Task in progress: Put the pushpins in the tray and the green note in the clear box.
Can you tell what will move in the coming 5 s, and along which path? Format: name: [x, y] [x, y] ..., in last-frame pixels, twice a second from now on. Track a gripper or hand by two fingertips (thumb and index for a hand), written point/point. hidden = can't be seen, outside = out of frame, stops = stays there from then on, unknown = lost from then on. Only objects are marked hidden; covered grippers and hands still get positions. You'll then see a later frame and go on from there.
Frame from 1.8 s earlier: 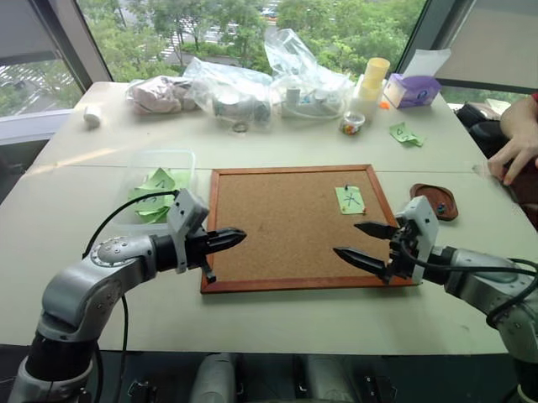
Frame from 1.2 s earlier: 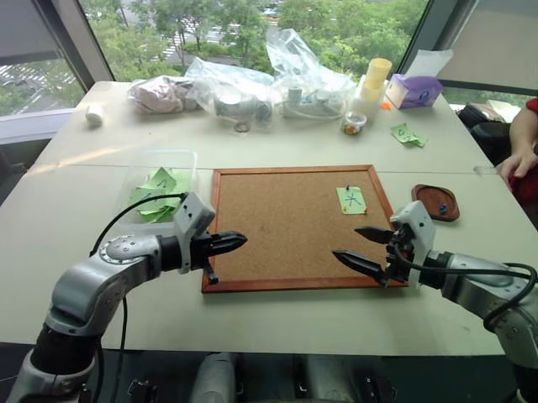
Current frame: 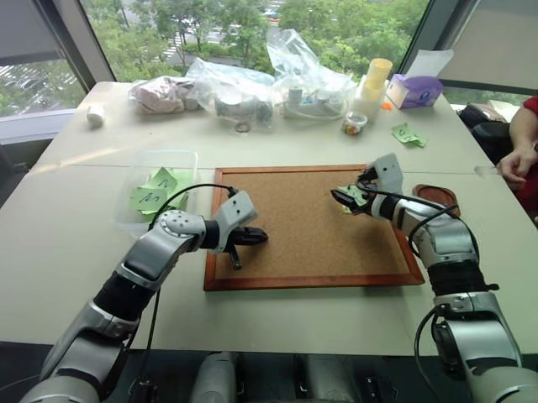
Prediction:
dark blue pushpin: [350, 187] [348, 186] [351, 168] hidden hidden hidden hidden hidden hidden [435, 211] hidden
red pushpin: hidden hidden [367, 210] [367, 210] [370, 210] [370, 210] [370, 210] [370, 210] hidden [368, 209] [375, 195]
right gripper: [330, 191]/[358, 180] [346, 185]/[350, 184] [349, 166]/[353, 165] [406, 184]/[410, 182] [442, 198]/[446, 196] [444, 201]/[449, 199] [444, 204]/[451, 202] [425, 190]/[460, 191] [364, 199]/[393, 193] [366, 205]/[377, 202] [373, 194]/[377, 192]
human hand: [519, 175]/[523, 181] [493, 161]/[499, 169] [493, 163]/[499, 169] [491, 161]/[500, 171] [492, 161]/[501, 173] [493, 161]/[503, 172] [493, 160]/[504, 171] [496, 166]/[504, 172] [496, 165]/[501, 171] [494, 165]/[499, 171] [491, 164]/[497, 170]

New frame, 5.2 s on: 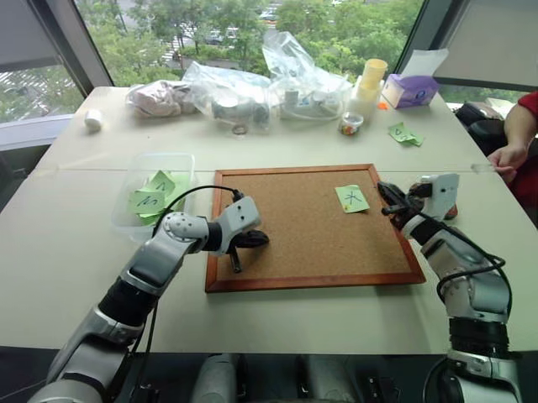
green note with asterisk: [352, 199] [348, 198] [346, 199] [346, 199] [346, 199] [346, 199] [350, 200] [350, 200] [352, 178] [349, 170] [347, 165]
red pushpin: [379, 186] hidden hidden [421, 194] hidden [421, 194] [425, 196] [425, 196] [429, 197] stops
yellow pushpin: [346, 207] [343, 207] [341, 207] [341, 207] [341, 207] [341, 207] [344, 208] [344, 208] [345, 187] [342, 181] [338, 177]
left gripper: [269, 241]/[267, 238] [266, 242]/[264, 238] [265, 242]/[263, 238] [264, 242]/[262, 238] [265, 242]/[263, 238] [266, 242]/[264, 238] [268, 242]/[266, 238] [268, 242]/[266, 238] [273, 242]/[269, 233] [328, 157]/[319, 154] [350, 155]/[341, 152]
right gripper: [377, 185]/[382, 183] [437, 186]/[441, 185] [430, 191]/[437, 189] [421, 191]/[442, 190] [345, 200]/[375, 191] [324, 211]/[350, 197] [332, 210]/[349, 206] [340, 209]/[346, 207] [341, 187]/[346, 186] [340, 181]/[344, 179] [335, 178]/[340, 175]

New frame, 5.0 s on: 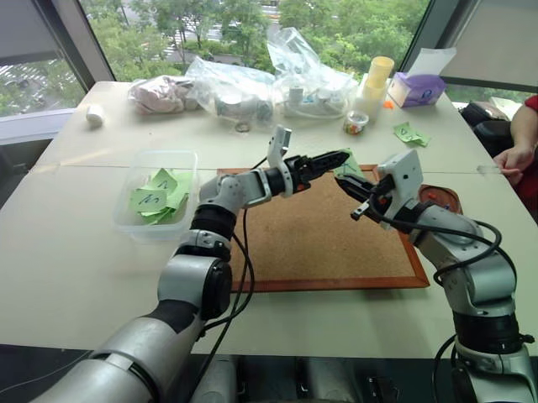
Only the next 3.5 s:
green note with asterisk: [347, 165] [342, 166] [324, 162] [319, 186] [330, 207] [320, 210] [314, 205] [185, 164]
yellow pushpin: [338, 177] [334, 180] [332, 172] hidden hidden hidden [435, 196] [438, 197]
left gripper: [350, 155]/[341, 152] [346, 157]/[343, 154] [328, 151]/[325, 149] [330, 178]/[329, 175] [344, 200]/[342, 198] [334, 203]/[332, 201] [327, 198]/[325, 196] [180, 151]/[177, 149]
right gripper: [335, 178]/[340, 175] [331, 181]/[335, 178] [330, 173]/[334, 170] [412, 154]/[417, 152] [432, 184]/[437, 183] [415, 190]/[450, 186] [414, 183]/[446, 181] [304, 203]/[328, 177]

